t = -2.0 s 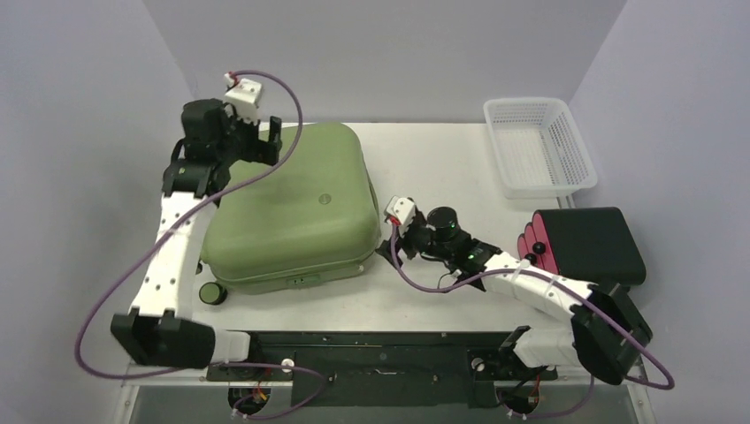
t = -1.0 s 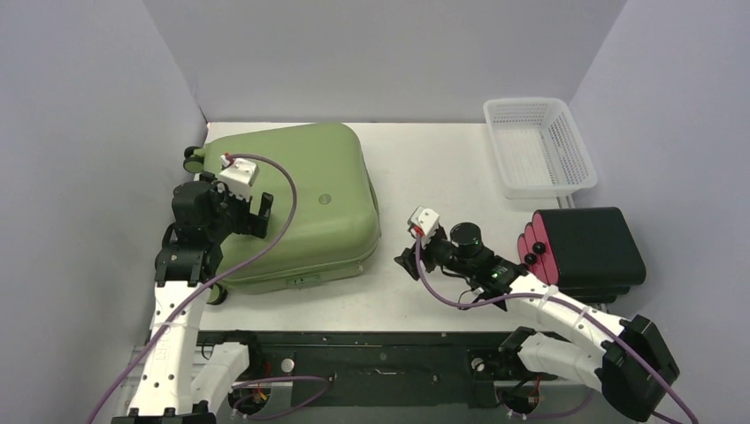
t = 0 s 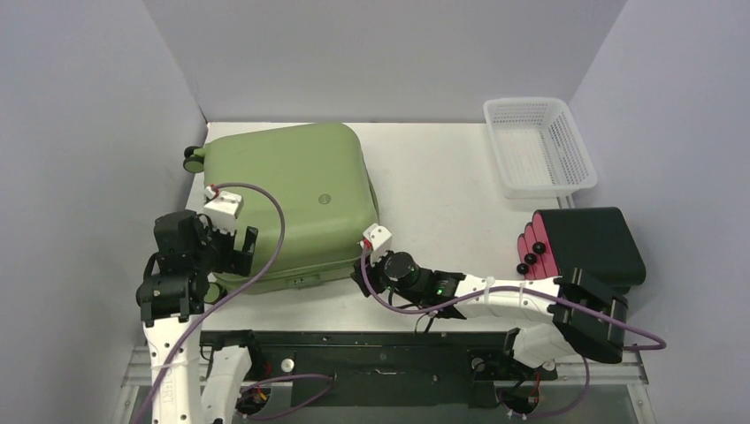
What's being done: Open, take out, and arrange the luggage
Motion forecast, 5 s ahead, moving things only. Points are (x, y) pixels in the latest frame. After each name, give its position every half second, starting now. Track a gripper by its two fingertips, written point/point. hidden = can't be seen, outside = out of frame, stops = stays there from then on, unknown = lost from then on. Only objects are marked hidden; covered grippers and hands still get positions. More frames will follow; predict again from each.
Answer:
left gripper: (253, 227)/(221, 221) (254, 221)/(223, 215) (256, 214)/(226, 208) (260, 207)/(230, 202) (264, 200)/(234, 195) (265, 198)/(237, 192) (265, 198)/(238, 191) (265, 200)/(237, 191) (266, 202)/(237, 191) (272, 194)/(243, 182) (310, 145)/(283, 137)
right gripper: (353, 274)/(364, 293) (358, 270)/(366, 288) (364, 266)/(370, 283) (370, 260)/(376, 277) (376, 255)/(382, 270) (389, 241)/(394, 253) (370, 269)/(387, 283) (369, 257)/(377, 266) (373, 247)/(378, 254) (385, 234)/(390, 240) (384, 231)/(388, 237)

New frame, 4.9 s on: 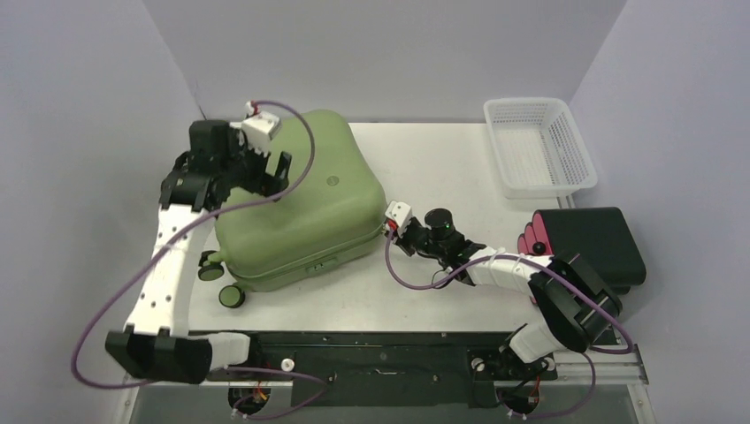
green hard-shell suitcase: (292, 199) (292, 199) (291, 200) (291, 201) (291, 201) (291, 201) (291, 201) (292, 203) (299, 219) (303, 233) (301, 232)
left gripper: (287, 152)/(259, 145) (400, 118)/(376, 105) (392, 126)/(368, 114) (382, 134)/(361, 125) (320, 87)/(291, 86) (285, 68)/(293, 71) (270, 60)/(295, 64) (273, 69)/(297, 74) (340, 116)/(315, 104) (364, 136)/(345, 125) (343, 127)/(319, 122)
right gripper: (384, 231)/(388, 237) (384, 231)/(388, 237) (384, 214)/(387, 221) (383, 198)/(386, 205) (384, 198)/(387, 202) (384, 199)/(387, 203) (384, 198)/(387, 203) (384, 199)/(387, 204) (386, 190)/(388, 195) (386, 171)/(389, 178) (380, 164)/(384, 172)

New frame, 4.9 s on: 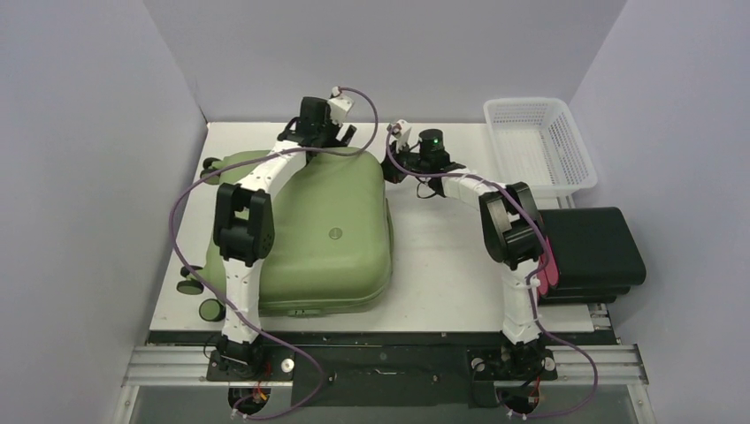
green hard-shell suitcase: (301, 232) (298, 231) (295, 231) (294, 230) (294, 230) (294, 230) (295, 221) (298, 202) (298, 193) (297, 189) (295, 187)
left gripper: (354, 126)/(330, 121) (274, 131)/(248, 129) (206, 140)/(178, 140) (227, 172)/(197, 169) (262, 244)/(209, 208) (245, 256)/(251, 290) (251, 250)/(251, 277) (269, 235)/(231, 214) (276, 225)/(222, 186) (275, 218)/(220, 179) (272, 215)/(216, 176)
right gripper: (381, 164)/(384, 172) (376, 163)/(380, 172) (376, 161)/(381, 167) (402, 152)/(421, 137) (410, 212)/(436, 169) (407, 231)/(430, 260) (392, 232)/(413, 277) (378, 220)/(391, 270) (375, 212)/(380, 260) (380, 208)/(377, 248) (379, 204)/(374, 244)

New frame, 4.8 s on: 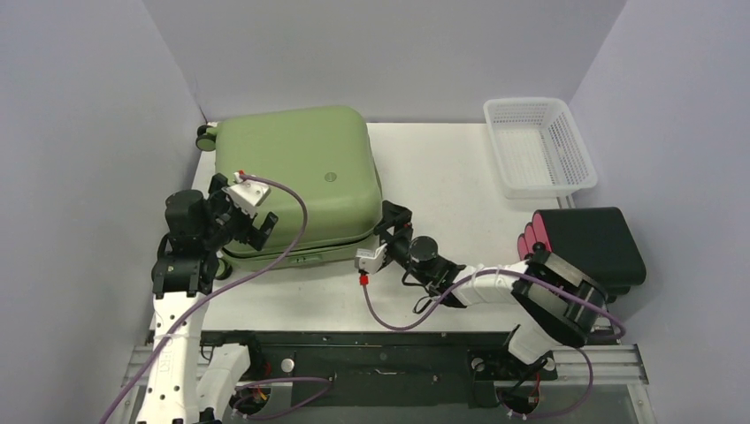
left gripper: (274, 214)/(219, 176) (270, 215)/(212, 177) (265, 215)/(205, 178) (253, 229)/(223, 223) (240, 244)/(245, 275) (212, 228)/(233, 265) (187, 202)/(210, 234) (192, 192)/(195, 205) (221, 196)/(186, 179) (240, 201)/(183, 168) (243, 202)/(183, 175)
right gripper: (382, 205)/(375, 241) (377, 203)/(374, 246) (371, 202)/(373, 251) (375, 189)/(374, 245) (379, 175)/(375, 238) (380, 172)/(374, 236) (378, 173)/(373, 237) (368, 177)/(368, 238) (351, 183)/(361, 239) (340, 195)/(360, 245) (336, 186)/(357, 240)

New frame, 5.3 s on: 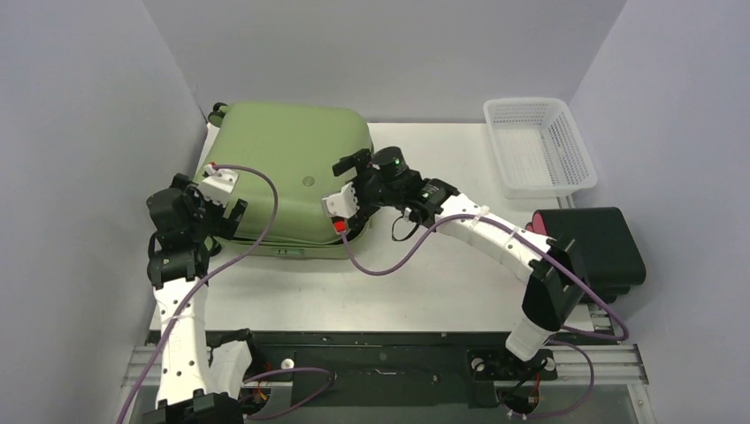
left gripper: (244, 200)/(182, 176) (247, 211)/(187, 184) (250, 222)/(193, 193) (233, 215)/(180, 199) (204, 209)/(169, 211) (213, 221)/(180, 205) (220, 216)/(187, 215) (212, 205)/(188, 215) (204, 202)/(193, 221) (192, 197)/(188, 227) (201, 199)/(200, 225)
right gripper: (333, 169)/(349, 230) (333, 182)/(356, 238) (334, 195)/(362, 247) (342, 189)/(364, 243) (361, 165)/(363, 225) (407, 147)/(407, 178) (405, 191)/(443, 139) (406, 204)/(439, 149) (408, 215)/(437, 157) (415, 230)/(437, 169) (417, 233)/(436, 171)

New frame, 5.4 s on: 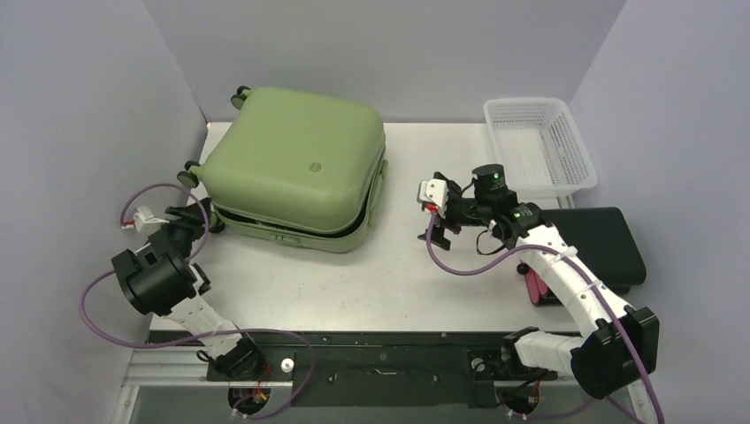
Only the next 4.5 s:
green hard-shell suitcase: (293, 169) (316, 158) (330, 151) (332, 150) (334, 149) (345, 157) (361, 169) stops
left gripper: (209, 200)/(210, 223) (241, 192)/(225, 196) (261, 187)/(235, 179) (264, 187)/(237, 178) (267, 186)/(238, 176) (273, 192)/(242, 182) (282, 202)/(249, 192) (262, 195)/(225, 195) (269, 179)/(251, 191) (273, 167)/(266, 185)
right gripper: (418, 237)/(436, 173) (408, 228)/(419, 168) (398, 219)/(408, 175) (391, 207)/(407, 210) (388, 198)/(402, 228) (404, 206)/(413, 233) (423, 218)/(432, 247) stops

